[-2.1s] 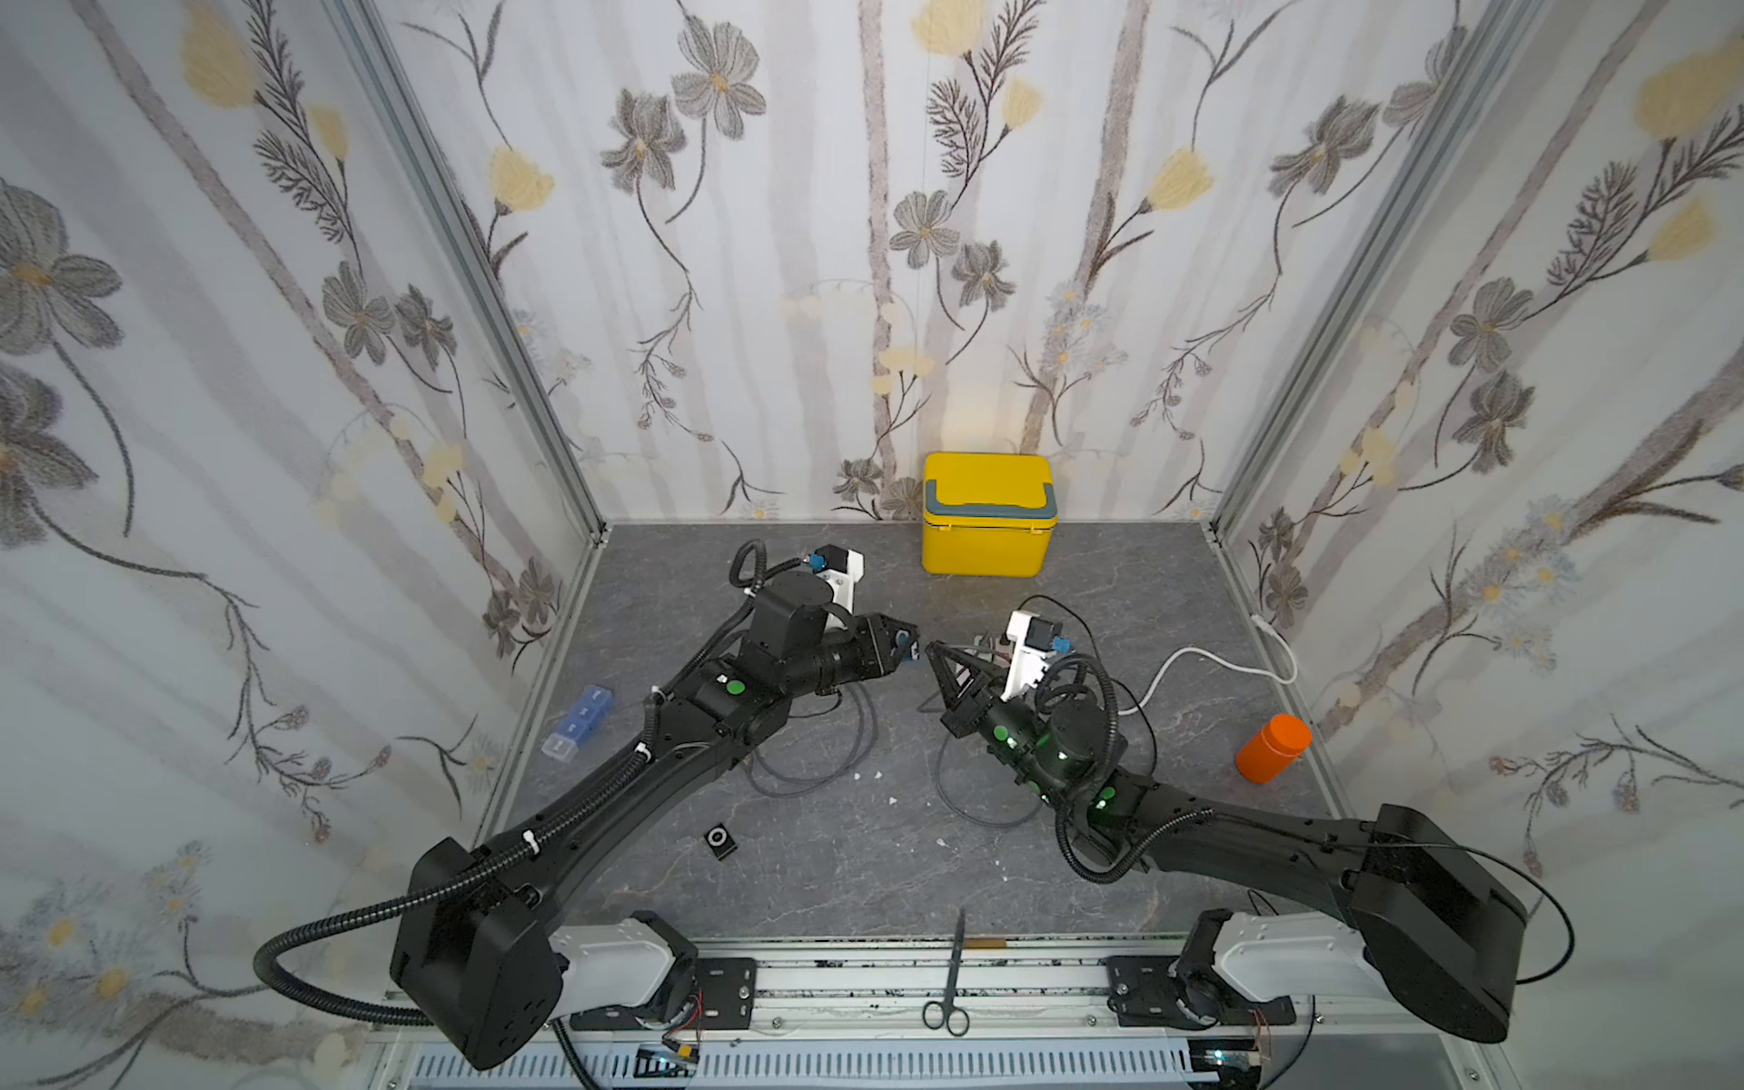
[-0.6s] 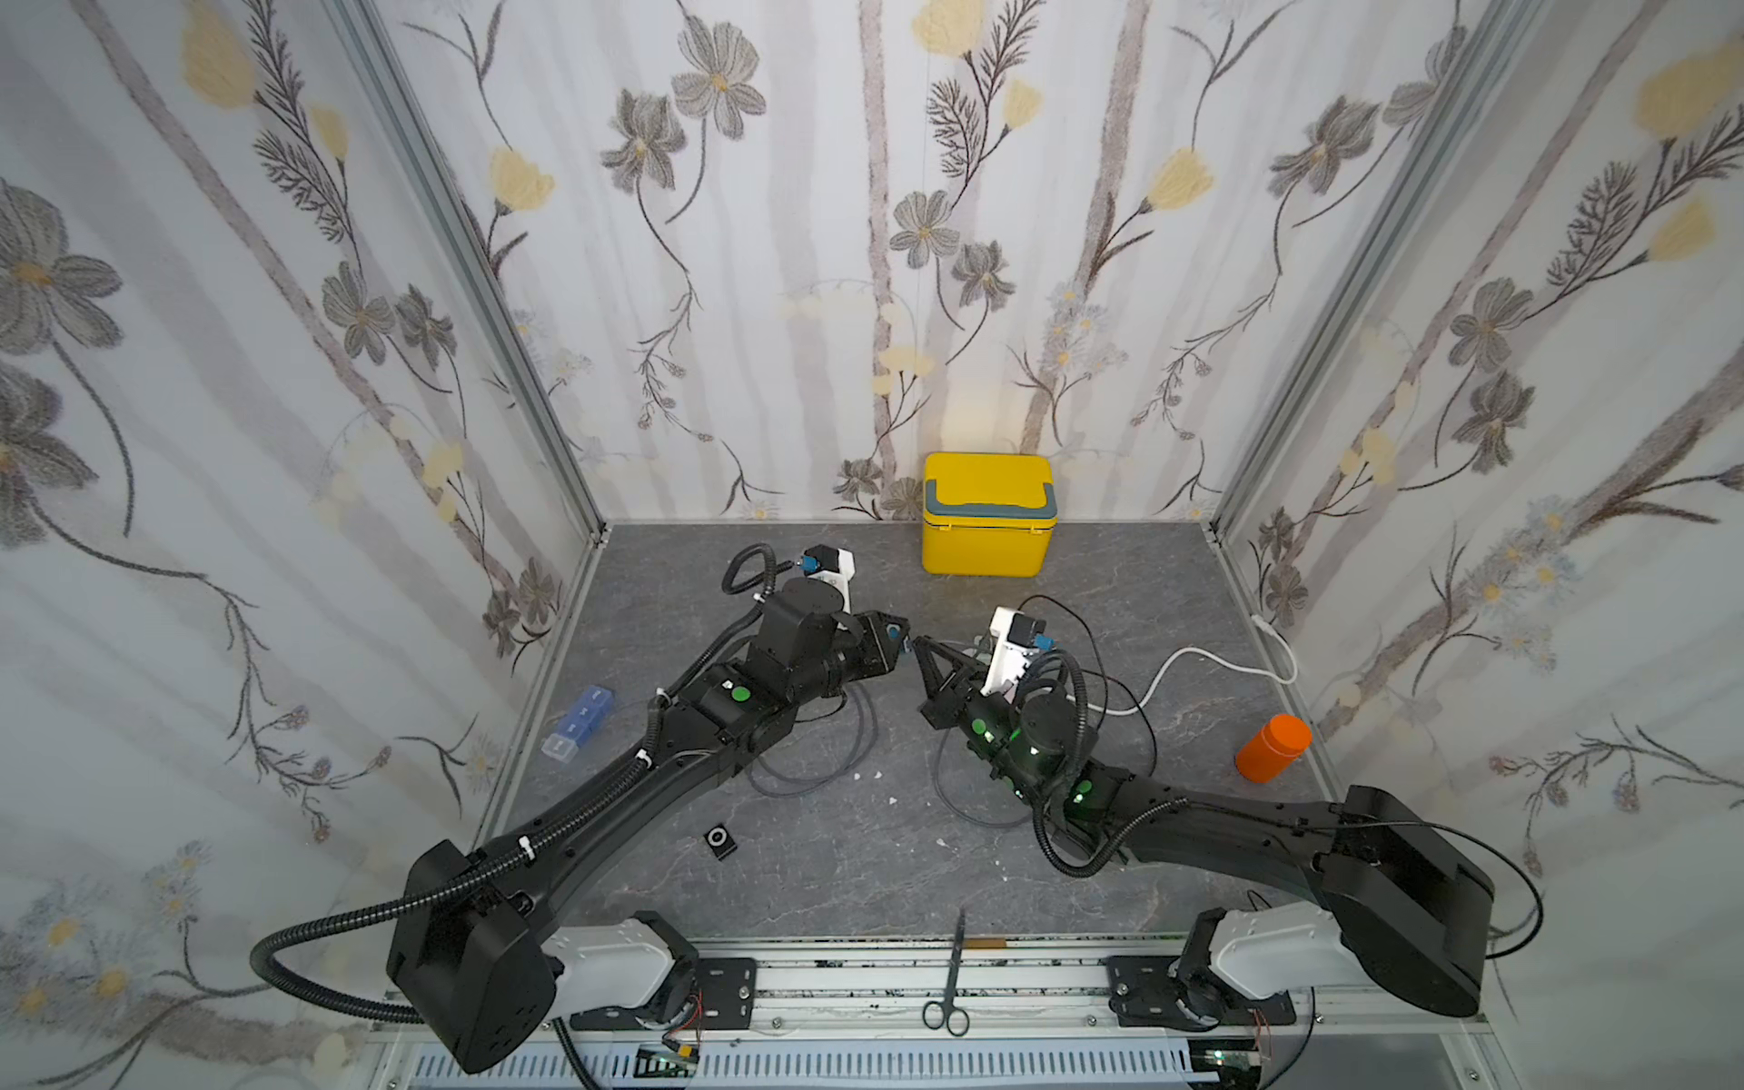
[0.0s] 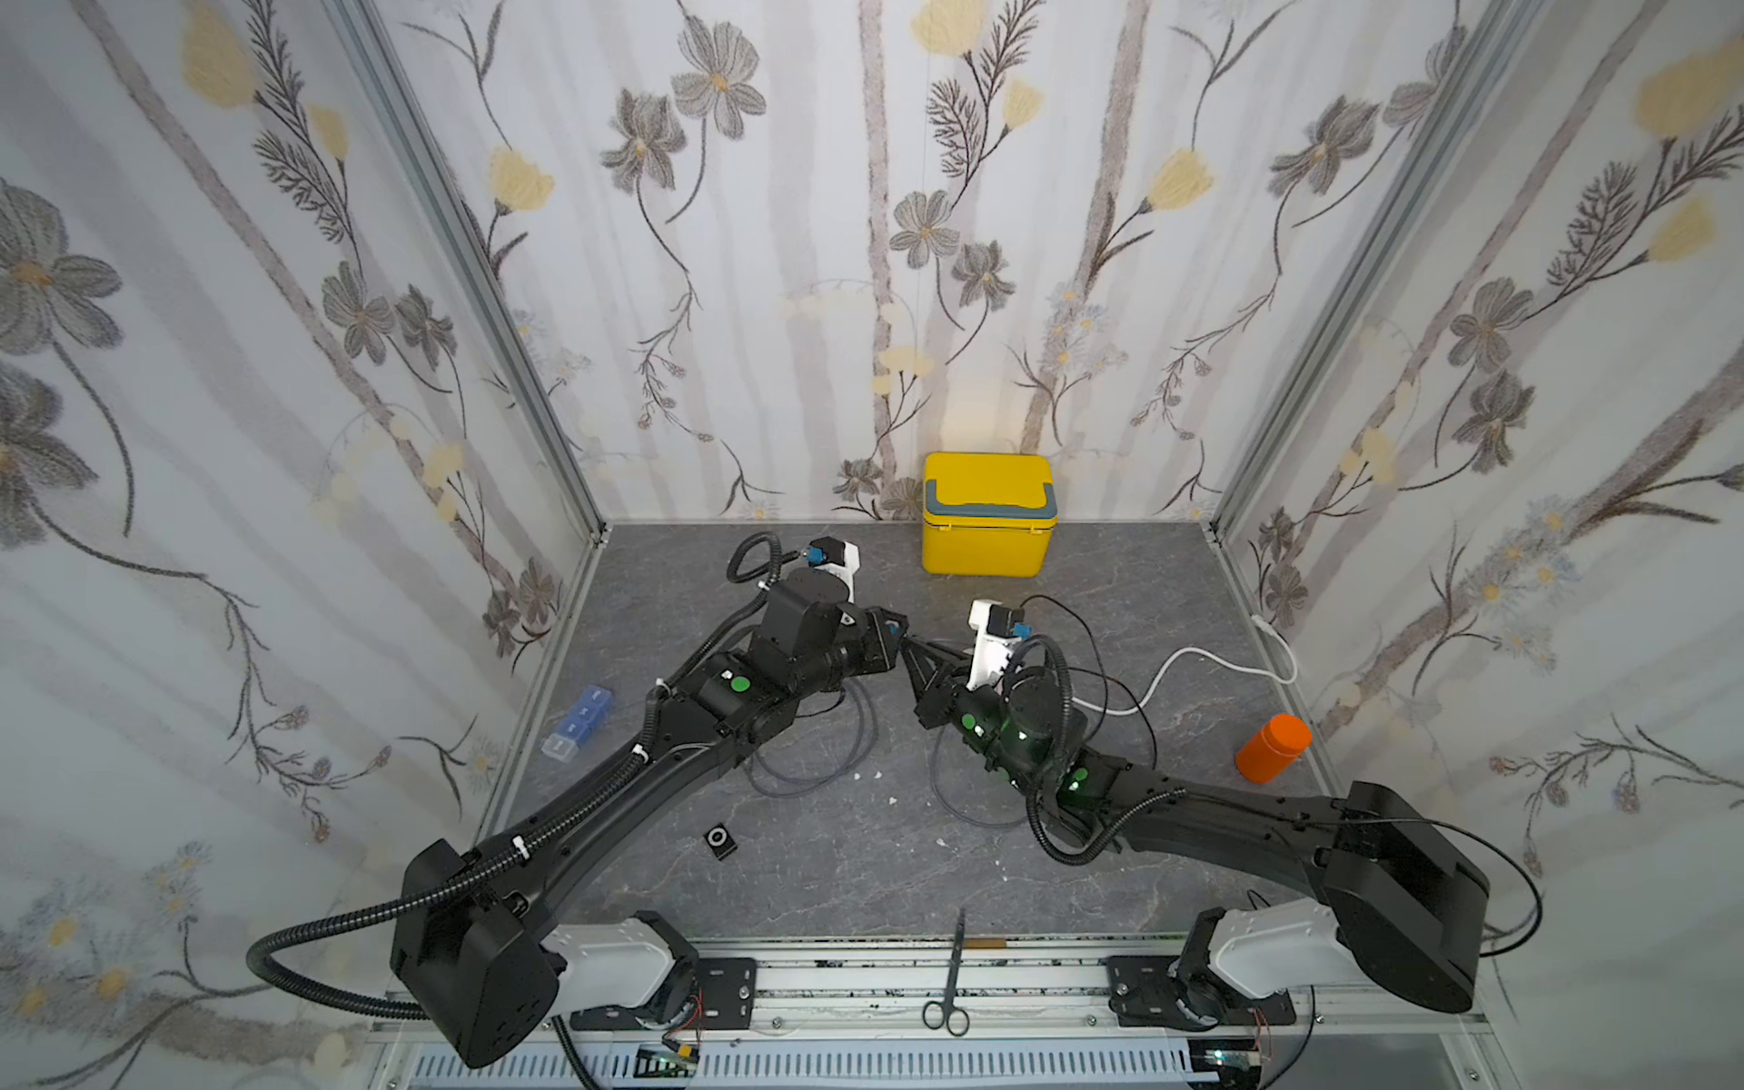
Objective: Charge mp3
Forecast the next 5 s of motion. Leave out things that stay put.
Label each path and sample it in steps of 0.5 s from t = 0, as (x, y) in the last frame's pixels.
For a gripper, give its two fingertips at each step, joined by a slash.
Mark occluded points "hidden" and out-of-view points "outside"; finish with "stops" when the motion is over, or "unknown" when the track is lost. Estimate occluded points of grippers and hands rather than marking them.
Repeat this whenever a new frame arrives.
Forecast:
blue mp3 player: (902, 638) (877, 636) hidden hidden (801, 613) stops
yellow charger plug: hidden (741, 733) (741, 733) (741, 733) (741, 733) (741, 733) (741, 733) (741, 733) (752, 709) (781, 653) (832, 625)
grey mp3 charging cable: (976, 752) (972, 750) (959, 738) (938, 725) (924, 722) stops
robot's left gripper: (890, 626)/(907, 624) (860, 629)/(877, 626) (834, 584)/(852, 582) (790, 566)/(806, 566) (794, 598)/(809, 597) (779, 602)/(813, 599) (726, 705)/(772, 696) (718, 740)/(755, 727) (741, 726)/(755, 719) (773, 646)/(784, 640) (831, 616)/(839, 617)
robot's right gripper: (900, 646)/(907, 644) (907, 657)/(928, 647) (939, 663)/(965, 651) (995, 580)/(1028, 572) (991, 577)/(1024, 572) (977, 591)/(1008, 584) (924, 651)/(952, 638) (898, 691)/(921, 678) (912, 713)/(934, 699) (933, 738)/(950, 723) (894, 794)/(889, 768)

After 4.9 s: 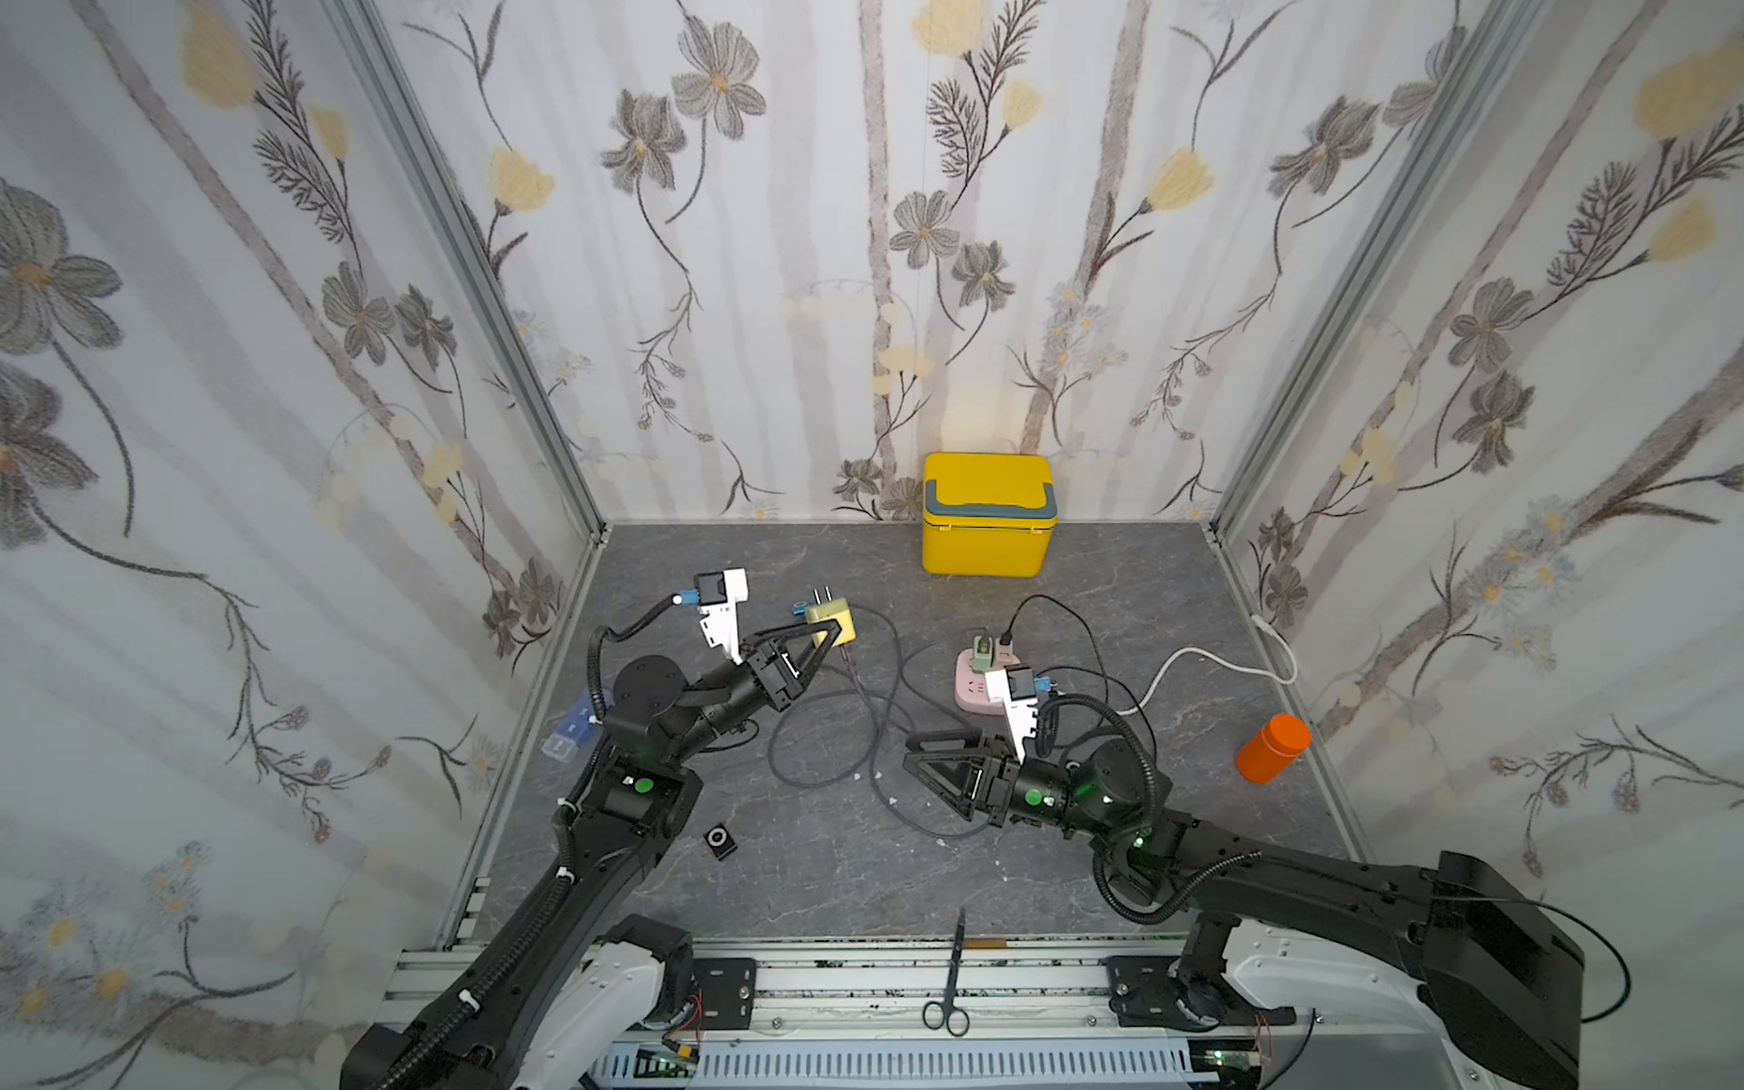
yellow charger plug: (831, 621) (834, 639) (839, 656) (842, 654) (842, 648) (844, 658) (841, 660) (838, 652) (837, 643) (839, 634) (822, 617)
robot's left gripper: (826, 621)/(833, 622) (834, 621)/(838, 624) (838, 658)/(842, 657) (843, 661)/(845, 660) (842, 655)/(845, 653) (847, 658)/(854, 656) (847, 657)/(852, 656) (833, 632)/(838, 632) (846, 636)/(851, 638) (845, 629)/(852, 629) (841, 615)/(851, 613)
robot's right gripper: (908, 782)/(906, 757) (874, 758)/(867, 739) (869, 706)/(867, 685) (862, 686)/(861, 672) (859, 681)/(856, 671) (873, 686)/(869, 676) (869, 695)/(858, 684) (879, 734)/(855, 715) (874, 705)/(860, 691) (848, 681)/(833, 667) (835, 713)/(807, 685)

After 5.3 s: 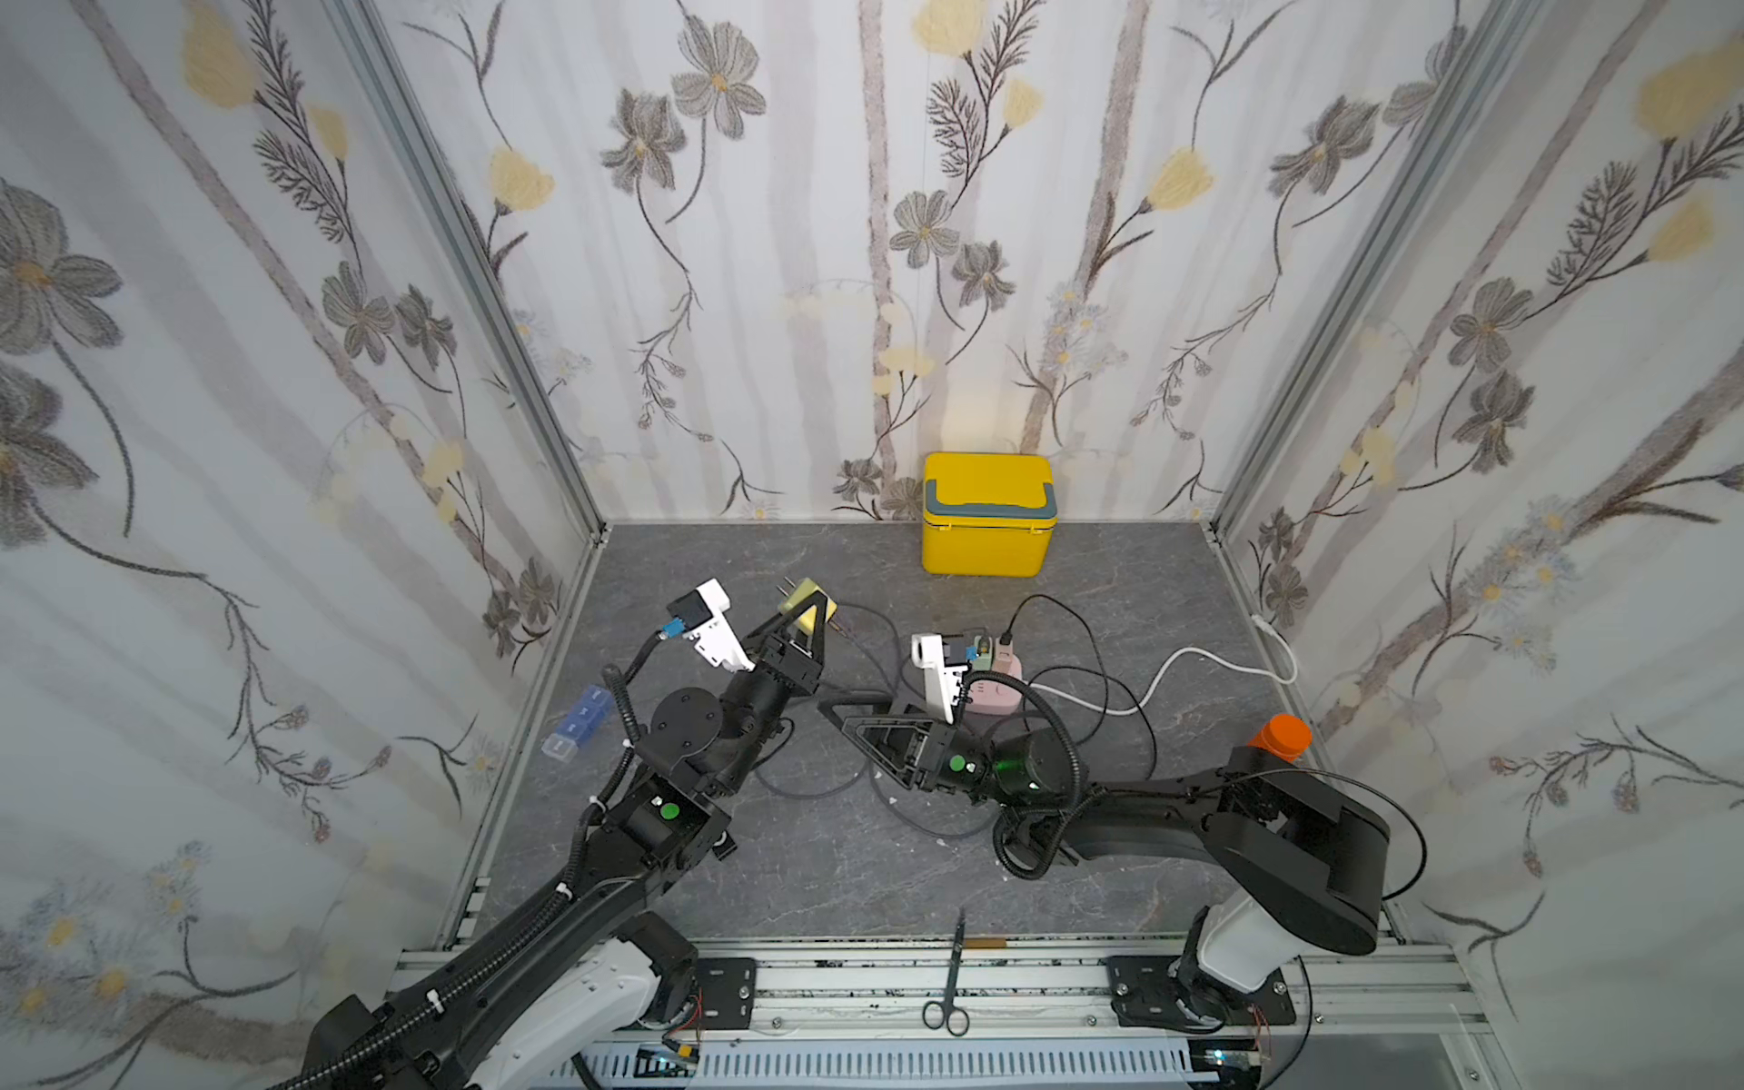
yellow charger plug: (809, 605) (805, 594) (818, 610) (831, 624) (841, 631) (852, 638) (867, 657) (874, 670) (873, 669) (876, 679) (881, 707)
robot's left gripper: (808, 600)/(819, 596) (799, 578)/(811, 574) (819, 606)/(830, 599) (835, 623)/(847, 616) (846, 629)/(857, 623) (858, 639)/(871, 633) (871, 665)/(885, 659) (873, 659)/(888, 653) (875, 669)/(890, 662) (857, 661)/(889, 652) (849, 697)/(874, 698)
robot's right gripper: (853, 750)/(824, 719) (895, 717)/(892, 683) (876, 685)/(908, 656) (859, 684)/(884, 657) (864, 671)/(867, 667) (874, 672)/(876, 670) (884, 694)/(921, 657) (883, 725)/(911, 687) (884, 692)/(887, 689) (895, 695)/(897, 693) (896, 726)/(898, 723)

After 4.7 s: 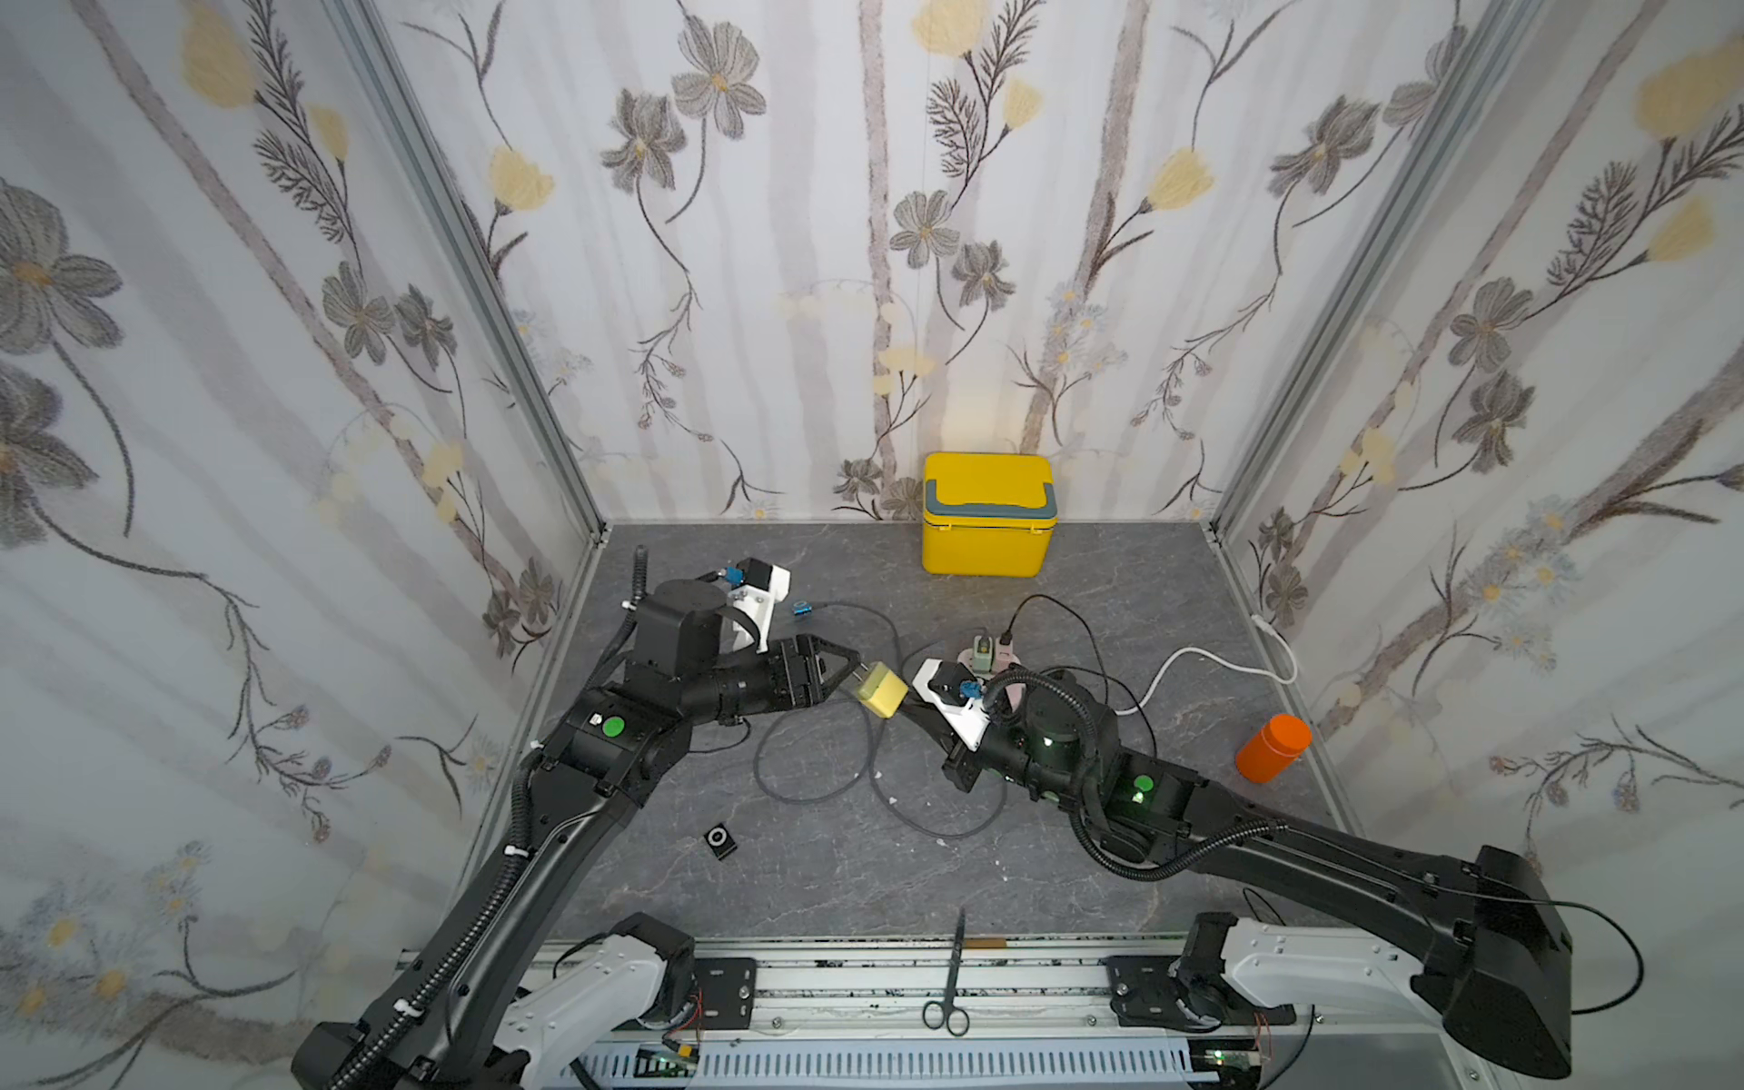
yellow charger plug: (877, 689) (883, 719) (880, 719) (880, 719) (883, 687) (918, 711) (920, 708) (921, 705) hidden hidden hidden
robot's left gripper: (828, 666)/(861, 660) (856, 706)/(877, 707) (864, 721)/(878, 722) (869, 722)/(879, 722) (875, 683)/(883, 691) (908, 704)/(914, 716) (912, 706)/(917, 718) (914, 702)/(920, 714) (856, 636)/(890, 667) (810, 622)/(855, 630) (831, 638)/(865, 640)
robot's right gripper: (898, 709)/(899, 706) (897, 729)/(899, 726) (894, 732)/(896, 729) (891, 743)/(904, 715) (935, 797)/(951, 760) (934, 783)/(933, 749) (940, 747)/(939, 719) (930, 733)/(927, 722) (935, 661)/(941, 654) (974, 678)/(987, 676) (987, 664)/(1000, 664)

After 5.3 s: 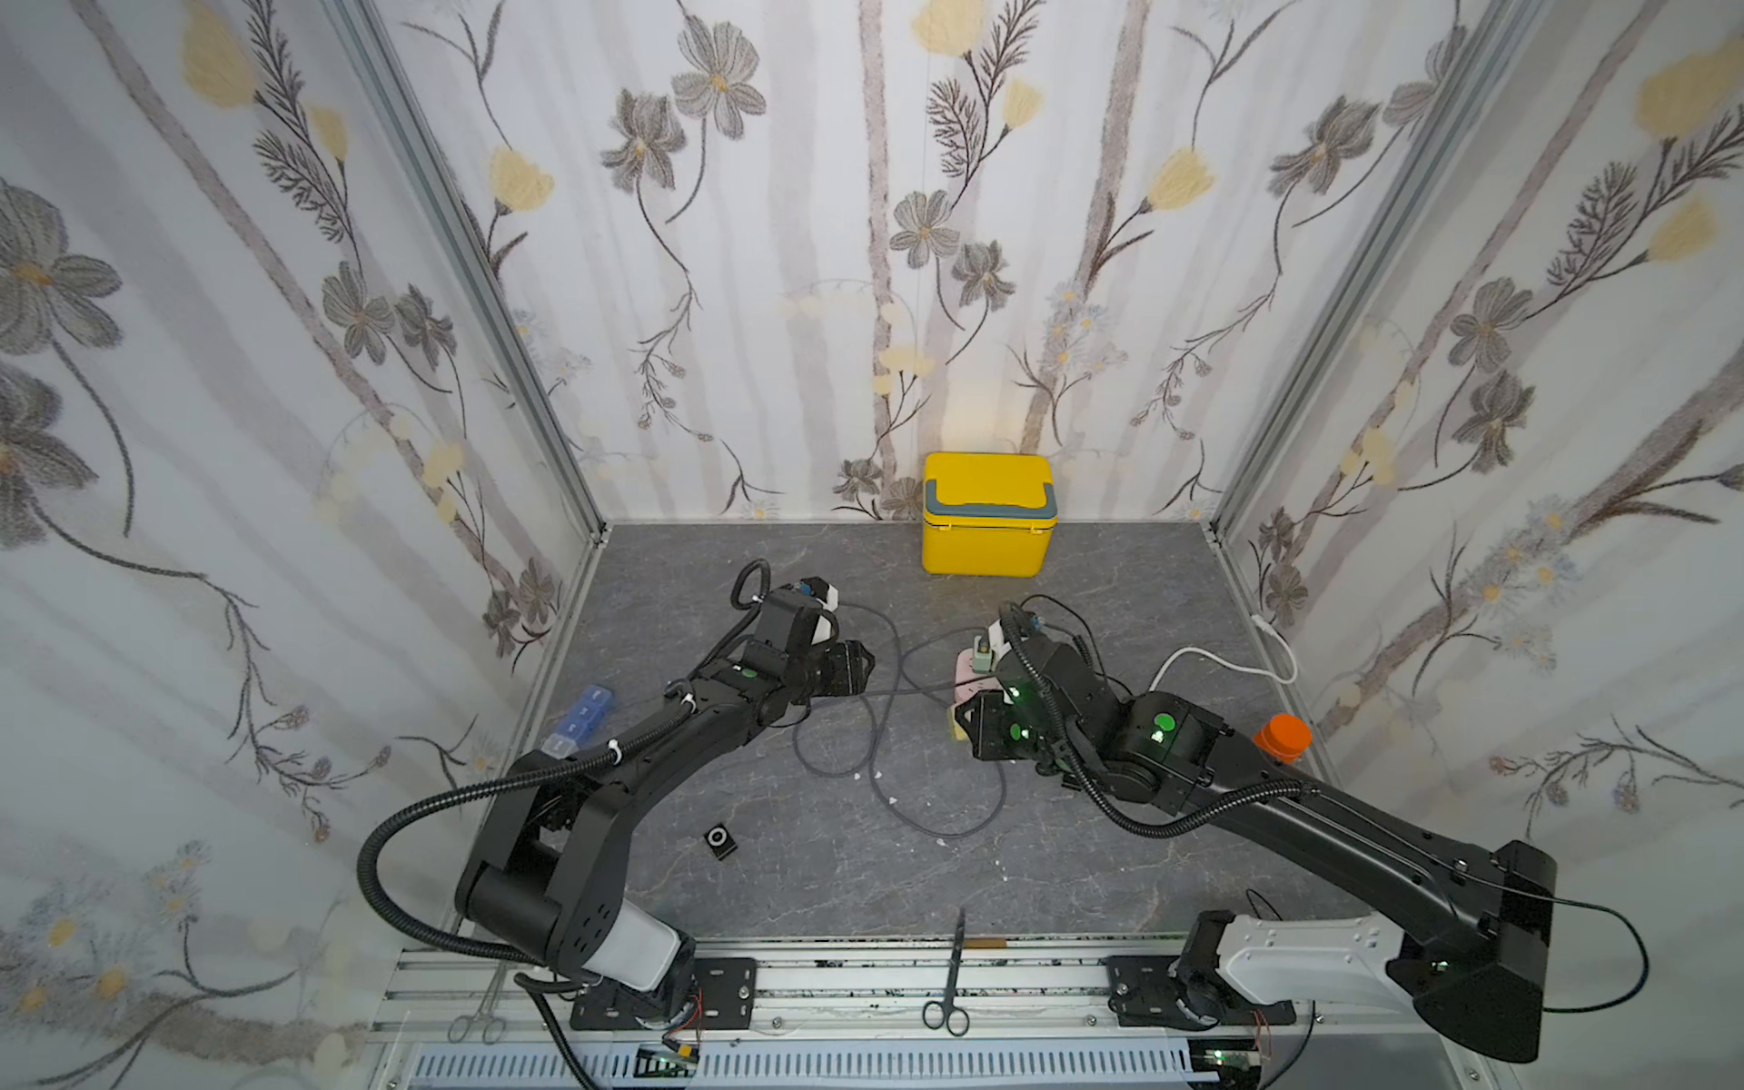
yellow charger plug: (965, 722) (981, 730) (1011, 673) hidden hidden hidden hidden hidden hidden hidden (978, 681)
robot's left gripper: (838, 664)/(873, 663) (868, 676)/(897, 676) (868, 703)/(893, 709) (866, 715)/(892, 725) (868, 711)/(895, 719) (869, 713)/(895, 720) (866, 713)/(894, 720) (854, 663)/(885, 671) (777, 662)/(815, 656) (683, 695)/(722, 675) (686, 715)/(717, 693)
robot's right gripper: (955, 712)/(969, 712) (977, 718)/(988, 722) (1015, 660)/(1025, 667) (989, 653)/(1000, 659) (982, 668)/(994, 671) (979, 660)/(991, 663) (970, 651)/(982, 652) (967, 650)/(979, 650) (967, 671)/(988, 670) (951, 696)/(986, 690) (941, 709)/(975, 694)

